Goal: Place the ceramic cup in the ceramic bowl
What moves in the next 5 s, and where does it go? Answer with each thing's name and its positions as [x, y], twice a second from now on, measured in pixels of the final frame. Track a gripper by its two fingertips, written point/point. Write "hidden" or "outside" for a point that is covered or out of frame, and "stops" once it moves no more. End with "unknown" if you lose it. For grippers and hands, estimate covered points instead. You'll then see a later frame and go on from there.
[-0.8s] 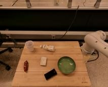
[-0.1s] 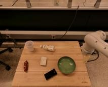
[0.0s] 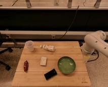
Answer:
robot's right gripper: [83, 63]/[80, 51] [83, 63]/[80, 51] [81, 61]/[78, 49] [76, 57]/[73, 45] [72, 54]/[68, 43] [69, 51]/[64, 41] [67, 50]/[62, 40] [64, 48]/[58, 39] [60, 47]/[55, 38] [57, 47]/[51, 37] [53, 46]/[47, 37]

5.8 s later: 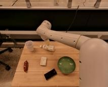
translucent white cup: [30, 46] [30, 46] [30, 46] [30, 46] [30, 46] [30, 46] [30, 46] [31, 46] [34, 47] [37, 49] [41, 50]
robot's right gripper: [47, 46]/[42, 37] [44, 46]/[38, 37] [41, 47]/[35, 38] [41, 47]/[34, 39] [38, 49]/[30, 41] [37, 49]/[29, 43] [37, 51]/[29, 45] [36, 51]/[30, 47] [33, 50]/[31, 49] [35, 49]/[34, 49] [39, 49]/[38, 48]

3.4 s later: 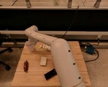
translucent white cup: [30, 46] [33, 47] [37, 48] [40, 50] [43, 51] [47, 52] [50, 53] [53, 54] [56, 56] [60, 57] [63, 58]
robot's right gripper: [37, 51]/[30, 46] [34, 51]/[31, 49] [34, 49]/[33, 49] [38, 48]/[38, 48] [42, 48]/[41, 48] [49, 49]/[49, 49] [57, 52]/[56, 52] [62, 56]/[62, 56] [65, 59]/[64, 59] [65, 61]/[64, 60] [65, 61]/[65, 60]

